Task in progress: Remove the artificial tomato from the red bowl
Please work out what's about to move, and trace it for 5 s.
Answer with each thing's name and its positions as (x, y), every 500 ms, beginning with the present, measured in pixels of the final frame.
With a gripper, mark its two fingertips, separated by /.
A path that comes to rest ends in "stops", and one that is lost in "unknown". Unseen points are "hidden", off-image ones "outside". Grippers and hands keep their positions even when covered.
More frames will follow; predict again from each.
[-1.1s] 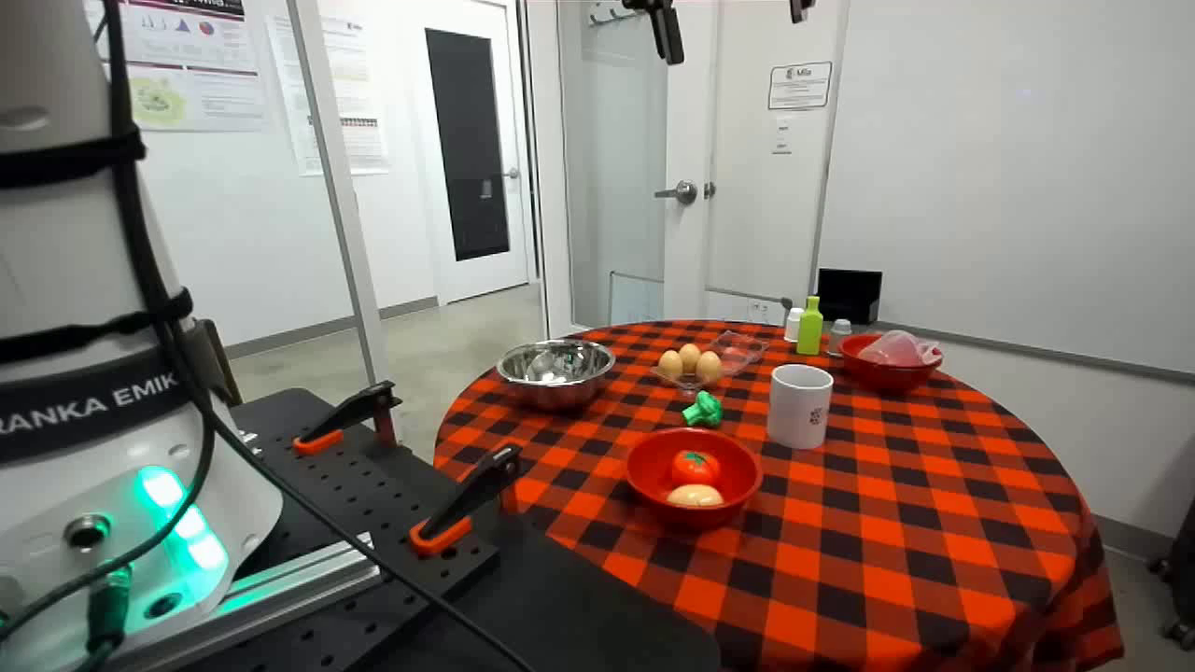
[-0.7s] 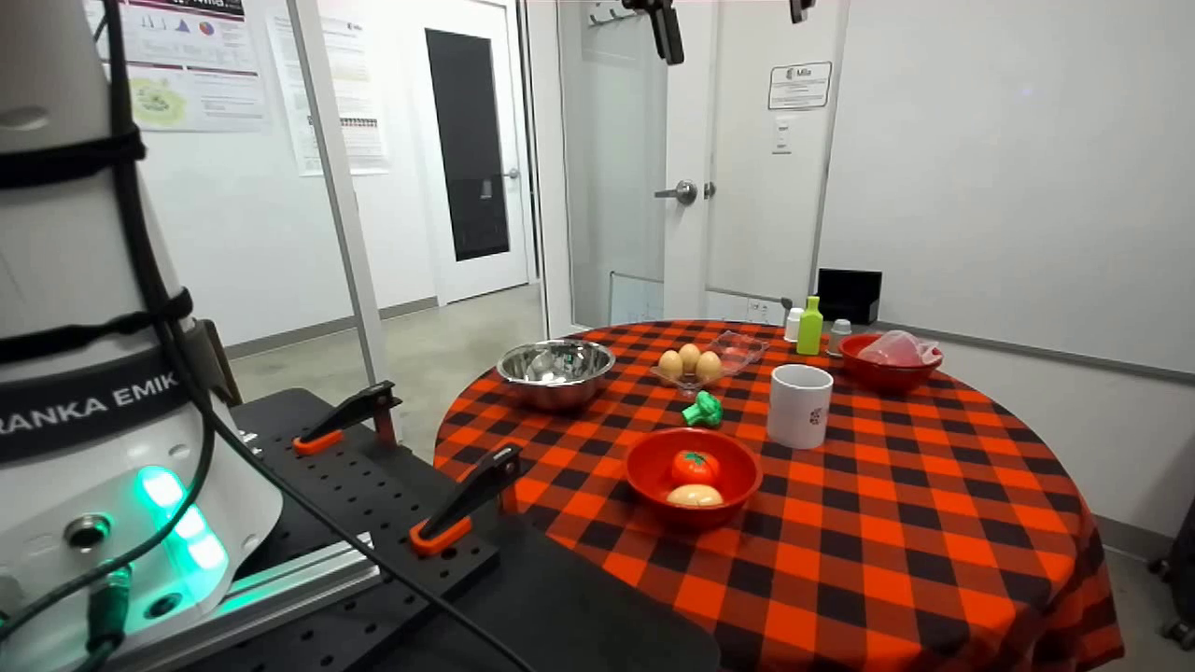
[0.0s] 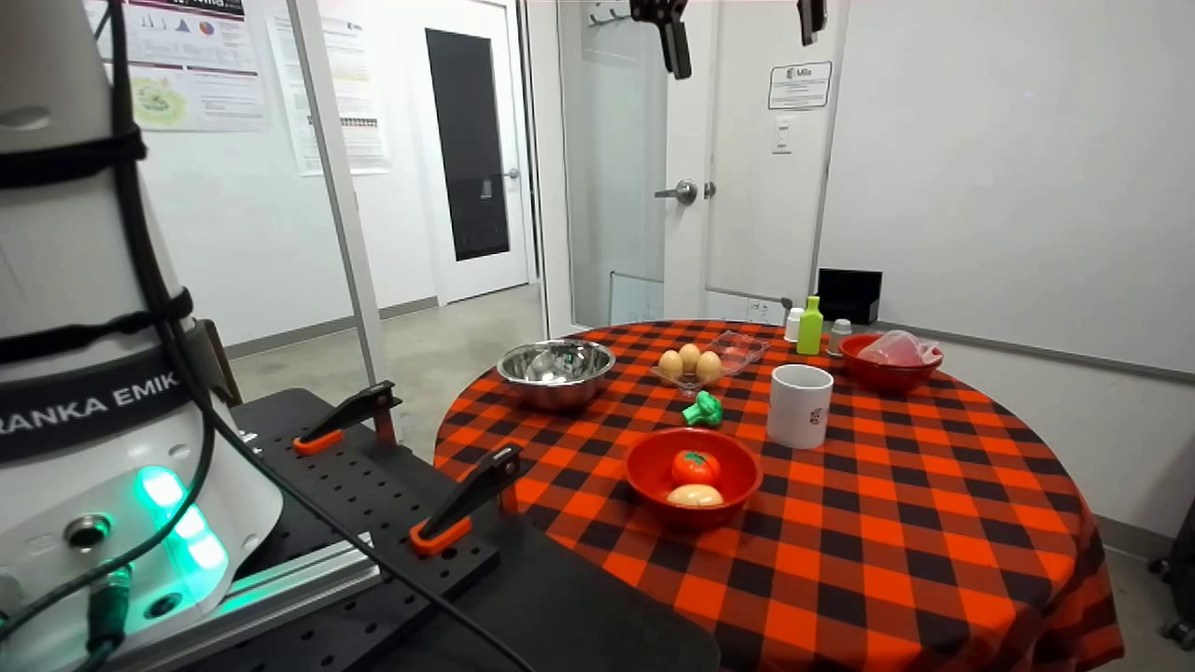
gripper: (813, 47)/(695, 81) (828, 139)/(713, 145) (784, 231)/(688, 222) (731, 315)/(652, 299) (721, 384)/(648, 362) (719, 436)/(650, 413) (726, 461)/(658, 436) (722, 467)/(655, 444) (726, 478)/(660, 457) (723, 483)/(673, 468) (724, 482)/(680, 468)

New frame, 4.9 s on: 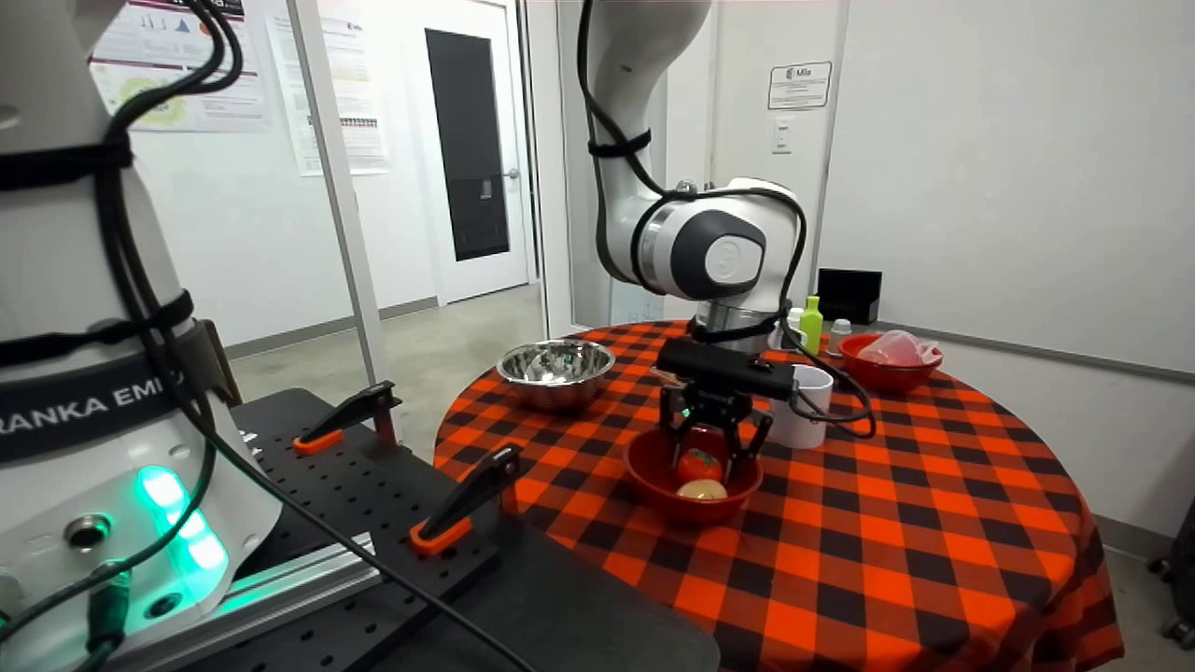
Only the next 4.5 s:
red artificial tomato: (698, 469) (717, 445) (714, 397) (676, 374) (647, 397) (643, 416) (654, 422) stops
gripper: (723, 482)/(680, 469) (745, 461)/(699, 450) (744, 399)/(698, 394) (693, 372)/(652, 369) (666, 405)/(627, 401) (659, 422)/(622, 419) (674, 424)/(636, 424) (688, 422)/(634, 422) (701, 416)/(645, 415) (730, 391)/(672, 391)

